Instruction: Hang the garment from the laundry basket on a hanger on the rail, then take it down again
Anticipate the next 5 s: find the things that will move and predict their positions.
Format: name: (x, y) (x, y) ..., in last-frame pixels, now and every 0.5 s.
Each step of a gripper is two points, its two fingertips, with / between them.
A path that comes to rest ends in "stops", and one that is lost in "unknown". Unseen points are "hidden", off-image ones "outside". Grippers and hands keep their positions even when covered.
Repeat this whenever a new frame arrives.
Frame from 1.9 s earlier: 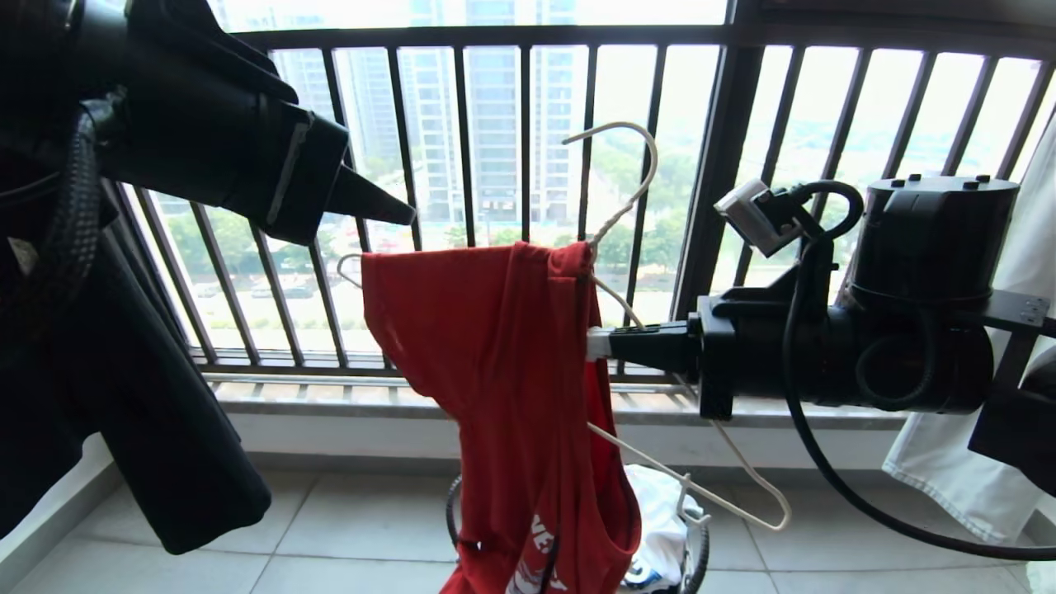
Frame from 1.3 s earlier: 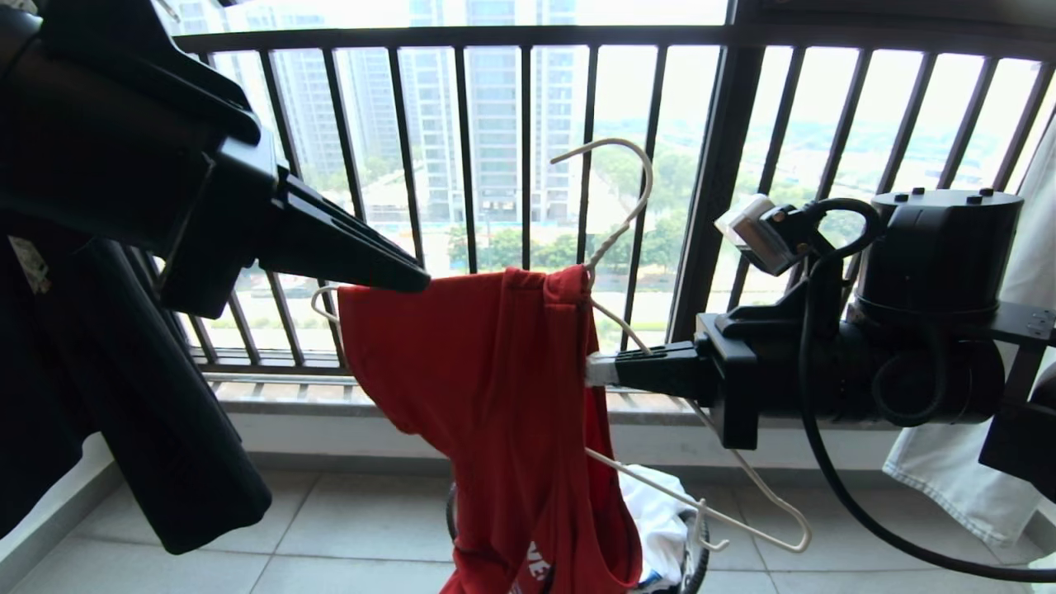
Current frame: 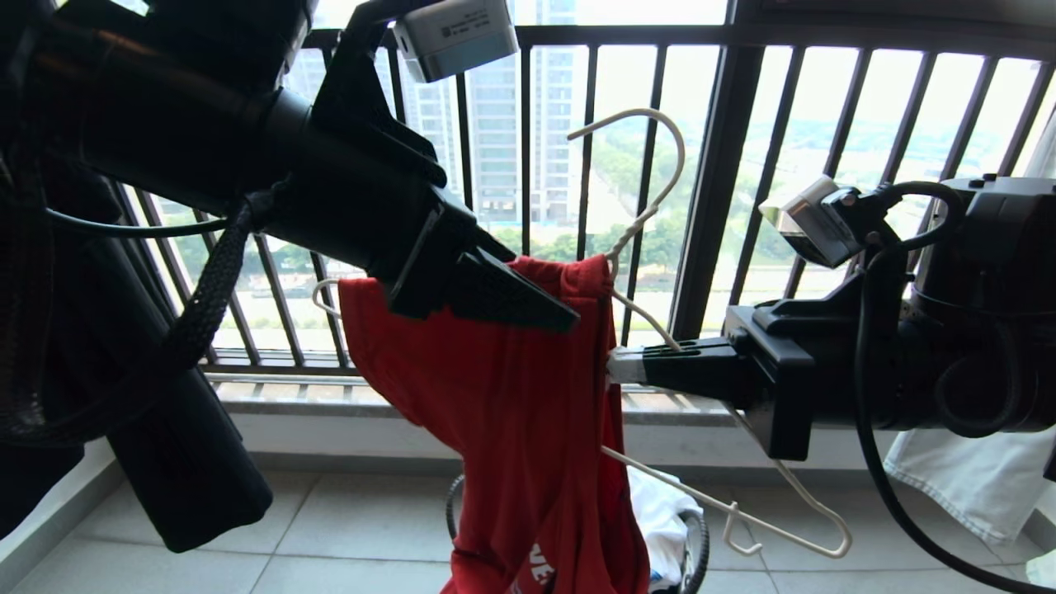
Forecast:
red t-shirt: (508, 417) (505, 428) (502, 438) (505, 431) (512, 429) (515, 427) (512, 429) (504, 441) (503, 449) (506, 443) (476, 406)
white wire hanger: (584, 350) (584, 364) (584, 378) (590, 367) (597, 360) (600, 355) (596, 358) (567, 387) (561, 393) (527, 349) (483, 286)
robot's left gripper: (511, 251)/(575, 314) (512, 282)/(574, 350) (503, 314)/(559, 393) (513, 330)/(567, 409) (523, 326)/(579, 403) (531, 322)/(589, 401) (534, 324)/(587, 398) (552, 349)/(561, 360) (554, 358)/(559, 365) (554, 348)/(558, 355) (515, 281)/(520, 287)
robot's right gripper: (617, 362)/(617, 359) (628, 383)/(628, 379) (636, 402)/(635, 397) (644, 388)/(644, 383) (652, 378)/(651, 374) (653, 376)/(652, 372) (653, 375)/(652, 371) (654, 373)/(653, 368) (657, 367)/(656, 363) (669, 370)/(663, 326) (698, 327)/(698, 284)

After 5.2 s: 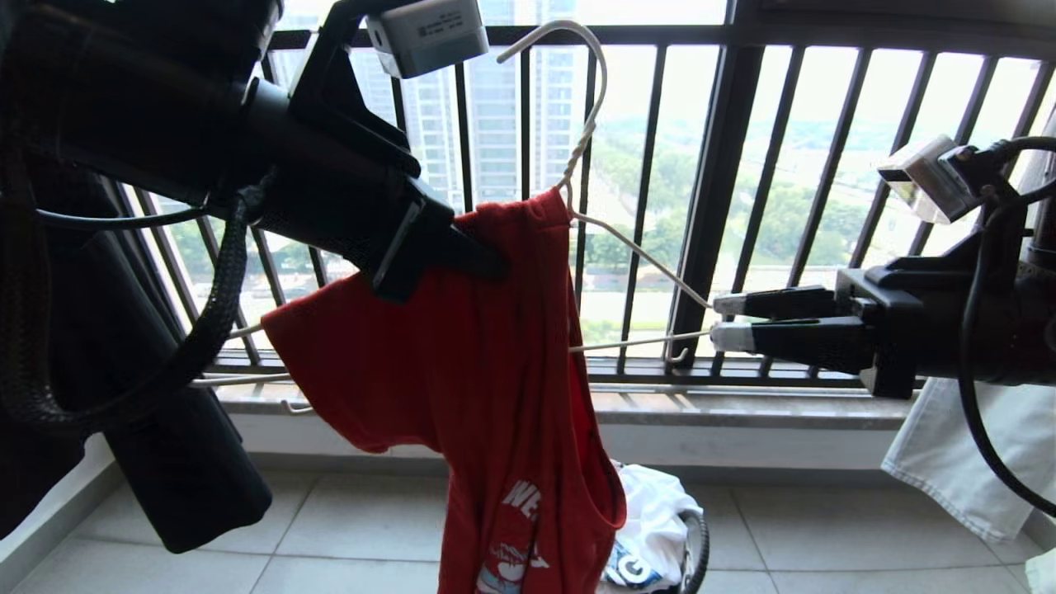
red t-shirt: (469, 386) (471, 396) (454, 389) (441, 382) (451, 387) (454, 387) (456, 384) (462, 383) (483, 394) (512, 409) (541, 422)
white wire hanger: (469, 254) (471, 276) (460, 266) (456, 250) (467, 260) (469, 261) (470, 256) (470, 251) (488, 272) (508, 299) (526, 327)
robot's left gripper: (501, 256)/(507, 261) (486, 263)/(492, 267) (471, 250)/(477, 253) (463, 239)/(470, 242) (474, 252)/(480, 255) (478, 253)/(484, 256) (479, 246)/(485, 249) (476, 242)/(482, 245) (490, 261)/(496, 265) (512, 290)/(518, 294) (532, 317)/(538, 322)
robot's right gripper: (722, 330)/(722, 302) (760, 395)/(761, 395) (678, 432)/(679, 432) (644, 429)/(667, 438) (608, 436)/(654, 455) (588, 450)/(644, 467) (583, 457)/(638, 470) (620, 448)/(624, 449) (656, 399)/(657, 399) (689, 364)/(690, 365) (727, 357)/(728, 358)

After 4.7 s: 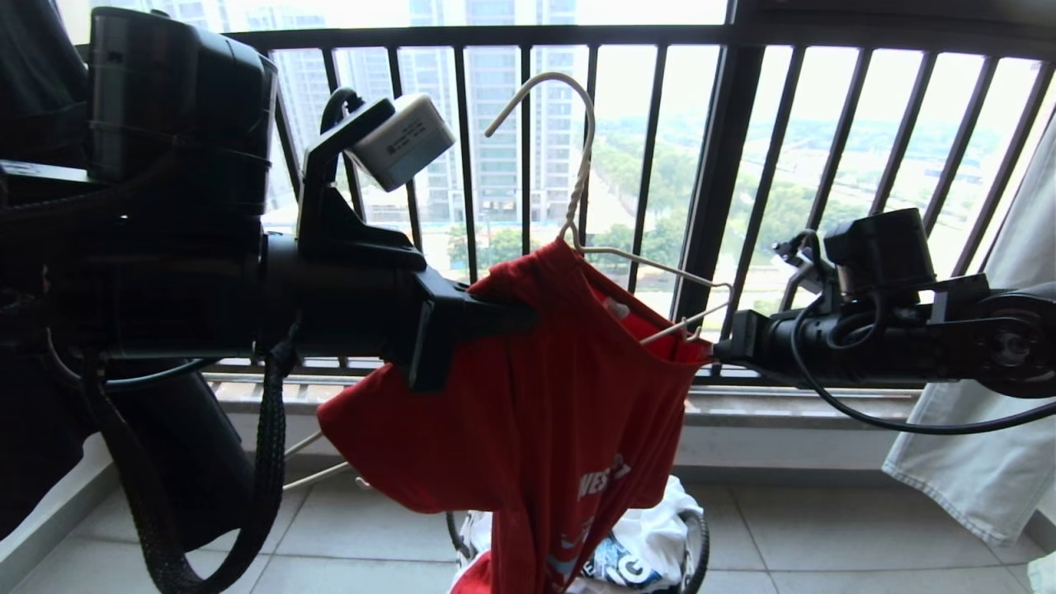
red t-shirt: (528, 417) (553, 427) (573, 444) (601, 449) (625, 423) (646, 410) (652, 404) (659, 386) (663, 383) stops
white wire hanger: (518, 314) (534, 338) (548, 368) (563, 381) (580, 351) (597, 342) (607, 340) (604, 337) (601, 328) (604, 316) (607, 311)
robot's left gripper: (525, 304)/(531, 309) (538, 329)/(544, 334) (556, 357)/(561, 362) (568, 378)/(573, 383) (573, 322)/(579, 327) (608, 308)/(616, 313) (618, 302)/(626, 306) (613, 298)/(621, 301) (604, 279)/(611, 282) (607, 266)/(614, 268) (610, 262)/(618, 264)
robot's right gripper: (707, 355)/(708, 355) (738, 359)/(739, 359) (752, 346)/(753, 347) (759, 324)/(761, 325) (751, 245)/(752, 246) (735, 234)/(737, 234) (722, 215)/(724, 215) (732, 179)/(734, 179) (724, 180)/(725, 181) (705, 185)/(706, 186) (689, 196)/(690, 196)

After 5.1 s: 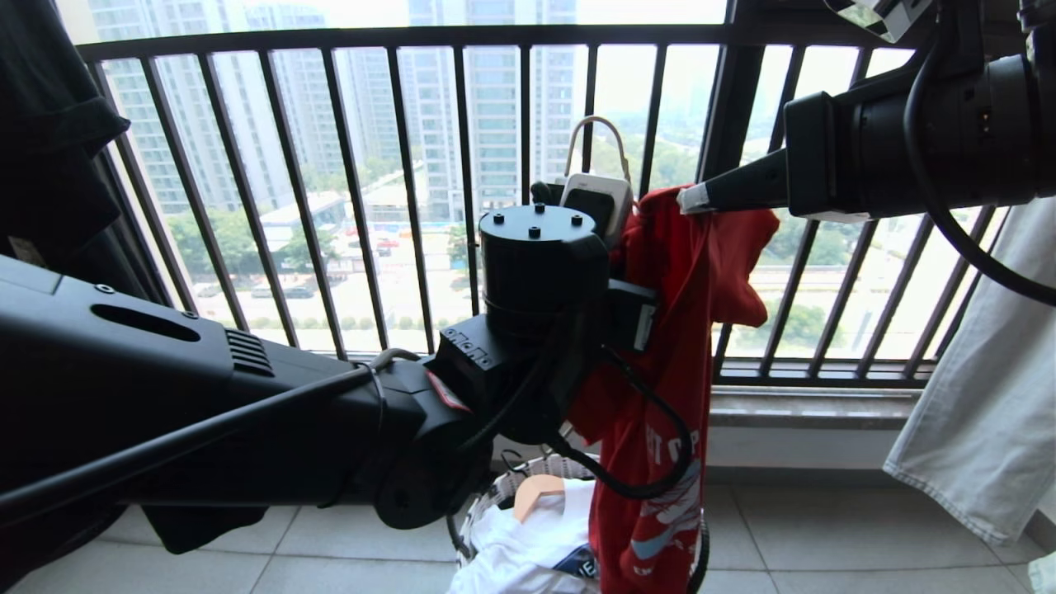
red t-shirt: (665, 380) (657, 370) (640, 372) (632, 364) (621, 379) (607, 413) (609, 448) (619, 473) (619, 479) (619, 484) (609, 488)
white wire hanger: (607, 310) (609, 291) (613, 283) (617, 259) (610, 292) (596, 352) (595, 399) (608, 422) stops
robot's left gripper: (611, 261)/(618, 263) (617, 240)/(625, 241) (615, 233)/(623, 235) (612, 213)/(620, 214) (606, 243)/(615, 245) (592, 309)/(600, 312) (594, 382)/(602, 387) (599, 399)/(607, 406) (594, 415)/(602, 423) (584, 421)/(592, 431) (574, 407)/(582, 417)
robot's right gripper: (686, 200)/(687, 200) (675, 206)/(677, 206) (656, 208)/(698, 212) (724, 206)/(782, 209) (819, 205)/(829, 205) (865, 268)/(866, 268) (872, 339)/(875, 329) (796, 356)/(807, 292) (749, 415)/(750, 305) (730, 471)/(721, 331) (690, 448)/(686, 345)

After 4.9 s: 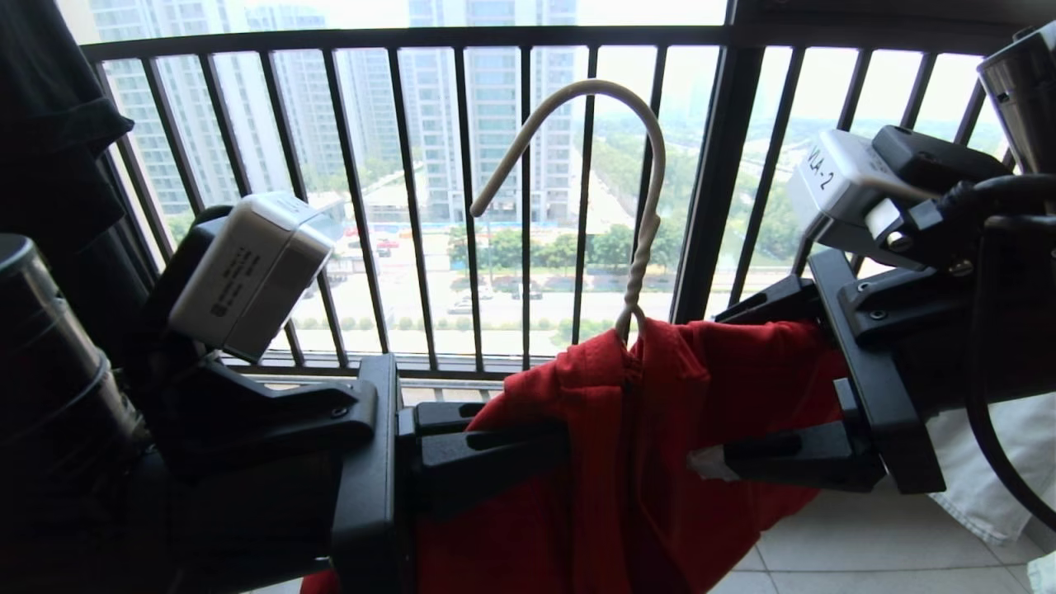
red t-shirt: (602, 487) (652, 495) (660, 495) (689, 478) (719, 462) (759, 441) (841, 399) (893, 387) (912, 392) (921, 398) (924, 399)
white wire hanger: (604, 416) (637, 438) (647, 442) (681, 409) (715, 376) (765, 336) (879, 267) (947, 249) (970, 260) (979, 269) (982, 272)
robot's left gripper: (576, 410)/(583, 420) (568, 400)/(575, 410) (575, 402)/(582, 411) (537, 391)/(583, 461) (441, 278)/(503, 362) (394, 234)/(422, 267) (315, 285)/(318, 286) (264, 294)/(267, 295) (204, 278)/(207, 278) (184, 269)/(187, 270) (171, 270)/(173, 271)
robot's right gripper: (693, 455)/(689, 338) (681, 420)/(681, 410) (693, 418)/(692, 407) (698, 411)/(697, 400) (730, 384)/(729, 375) (796, 350)/(796, 342) (973, 282)/(976, 277) outside outside outside outside

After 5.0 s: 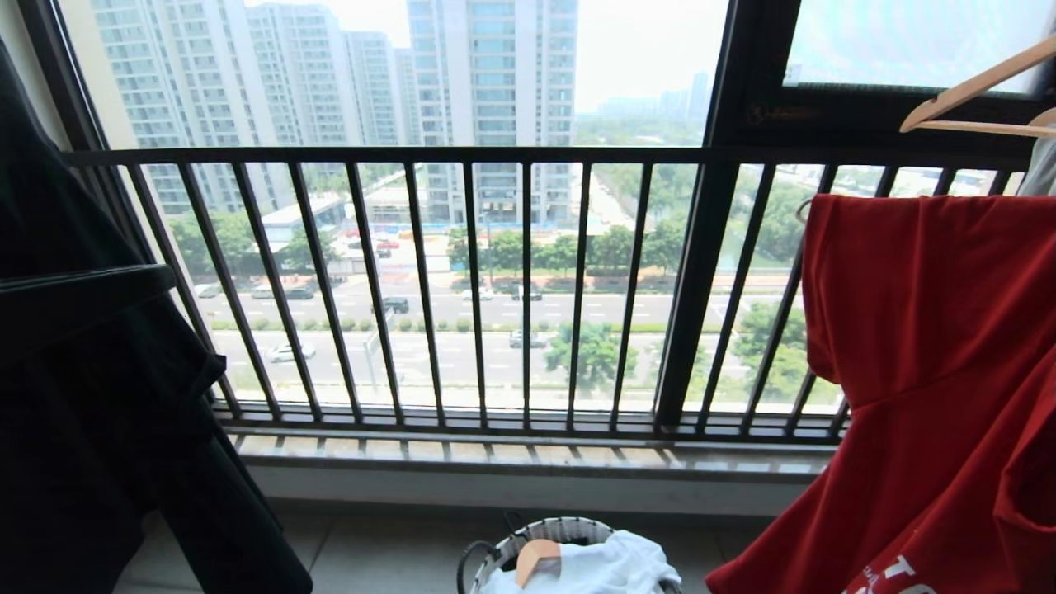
red t-shirt: (924, 399) (921, 399) (924, 396) (914, 403) (904, 411) (879, 415) (826, 411) (783, 414) (751, 416) (723, 413) (680, 429)
white wire hanger: (982, 272) (980, 267) (982, 264) (966, 276) (951, 289) (923, 294) (866, 282) (807, 279) (762, 282) (729, 281) (680, 317)
robot's left gripper: (171, 270)/(173, 271) (165, 271)/(168, 272) (165, 281)/(167, 282) (167, 274)/(170, 275) (177, 285)/(179, 285) (202, 272)/(202, 272) (312, 317)/(313, 316) (338, 350)/(339, 350) (352, 372)/(382, 383) (359, 381)/(408, 408) (341, 355)/(399, 385)
robot's right gripper: outside outside outside outside outside outside (981, 365)/(980, 360) (860, 355)/(859, 350) (780, 340)/(781, 335) (759, 332)/(760, 327) (658, 339)/(661, 333)

